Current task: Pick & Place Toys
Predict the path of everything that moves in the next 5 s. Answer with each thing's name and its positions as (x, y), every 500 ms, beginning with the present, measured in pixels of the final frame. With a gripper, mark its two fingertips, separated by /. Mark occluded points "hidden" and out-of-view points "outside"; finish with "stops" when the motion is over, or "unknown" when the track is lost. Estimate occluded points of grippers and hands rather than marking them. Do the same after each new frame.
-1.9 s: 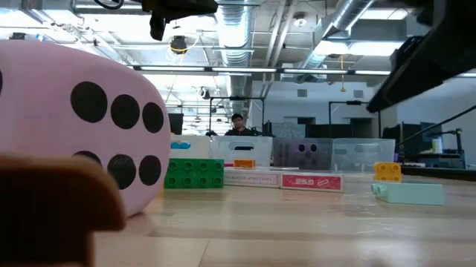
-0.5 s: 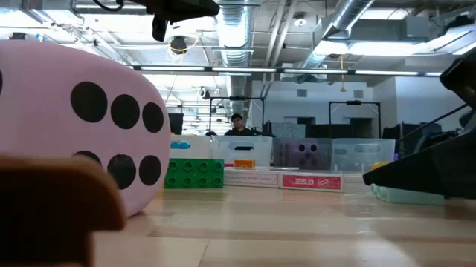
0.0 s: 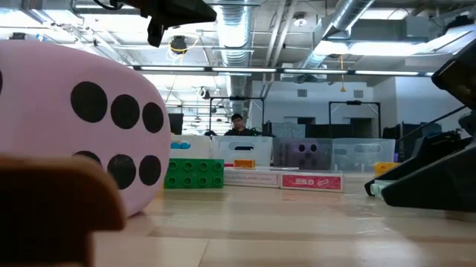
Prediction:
mint green building block: (408, 193) (407, 192) (414, 175) (405, 125) (358, 72) hidden hidden hidden (367, 168) stops
robot's left gripper: (216, 16)/(216, 16) (216, 16)/(216, 16) (216, 16)/(216, 16) (216, 18)/(216, 18) (215, 19)/(215, 19) (210, 31)/(210, 31) (209, 42)/(209, 42) (211, 49)/(211, 49) (216, 35)/(216, 35) (218, 31)/(218, 31) (220, 28)/(220, 28)
robot's right gripper: (403, 228)/(381, 210) (396, 227)/(384, 212) (393, 218)/(386, 211) (365, 107)/(363, 112) (336, 78)/(343, 79) (351, 94)/(361, 92) (357, 111)/(368, 106) (346, 112)/(364, 103) (358, 105)/(366, 103) (413, 90)/(409, 100) (412, 127)/(409, 133)

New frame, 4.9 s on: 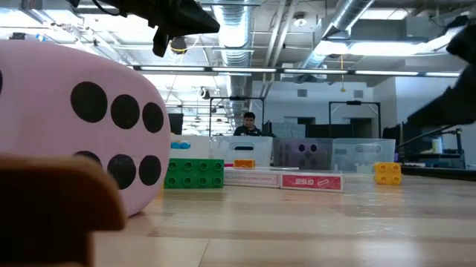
small yellow building block: (388, 173) (388, 173) (388, 173) (388, 173) (388, 173) (388, 173) (385, 173) (382, 173) (380, 173) (370, 156) hidden
robot's right gripper: (411, 121)/(408, 126) (412, 144)/(408, 149) (415, 152)/(410, 155) (411, 154)/(407, 155) (411, 148)/(407, 153) (411, 178)/(408, 177) (398, 185)/(399, 182) (397, 183)/(396, 182) (367, 184)/(373, 183) (360, 172)/(363, 173) (335, 103)/(341, 104)

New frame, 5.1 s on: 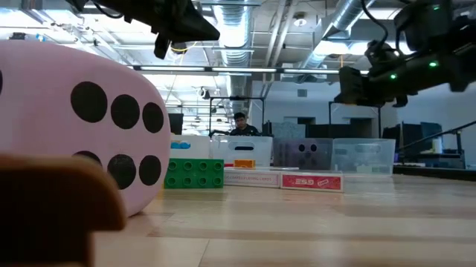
pink playing card box: (312, 181) (312, 181) (312, 181) (312, 181) (312, 181) (316, 182) (331, 183) (343, 183) (339, 182) (329, 181) (324, 180)
robot's left gripper: (219, 36)/(219, 36) (219, 36)/(219, 36) (219, 37)/(219, 37) (220, 33)/(220, 33) (221, 27)/(221, 27) stops
robot's right gripper: (337, 100)/(342, 101) (330, 115)/(340, 119) (316, 87)/(316, 100) (353, 86)/(348, 97) (320, 131)/(320, 131) (323, 182)/(323, 182) (356, 182)/(356, 182) (351, 151)/(351, 151) (377, 158)/(377, 158) (387, 173)/(387, 173) (363, 168)/(363, 168)

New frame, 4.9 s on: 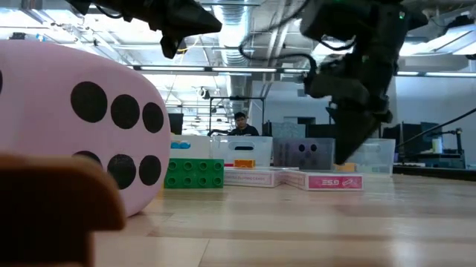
robot's left gripper: (221, 27)/(221, 27) (221, 29)/(221, 29) (221, 29)/(221, 29) outside outside outside outside outside outside outside outside
robot's right gripper: (342, 164)/(342, 164) (353, 167)/(353, 167) (471, 139)/(471, 139) outside outside outside outside outside outside outside outside

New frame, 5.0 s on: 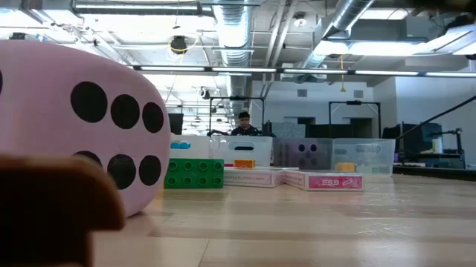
small green building block: hidden hidden hidden hidden hidden (373, 94) (366, 105) (362, 151) (380, 167) stops
robot's right gripper: outside outside outside outside outside (371, 81)/(380, 82) (358, 107)/(365, 109) (344, 121)/(362, 128) (327, 77)/(331, 98) (353, 42)/(344, 74) outside/(342, 45)

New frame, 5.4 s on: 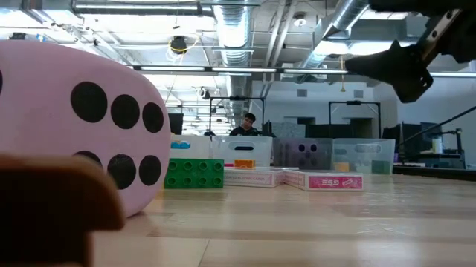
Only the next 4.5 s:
robot's left gripper: outside outside outside (75, 10)/outside (90, 94)/outside (89, 107)/outside (90, 159)/outside (82, 194)/outside (115, 138)/(35, 155) outside
robot's right gripper: (364, 14)/(343, 68) (282, 39)/(284, 63) (275, 76)/(282, 87) (275, 80)/(282, 92) stops

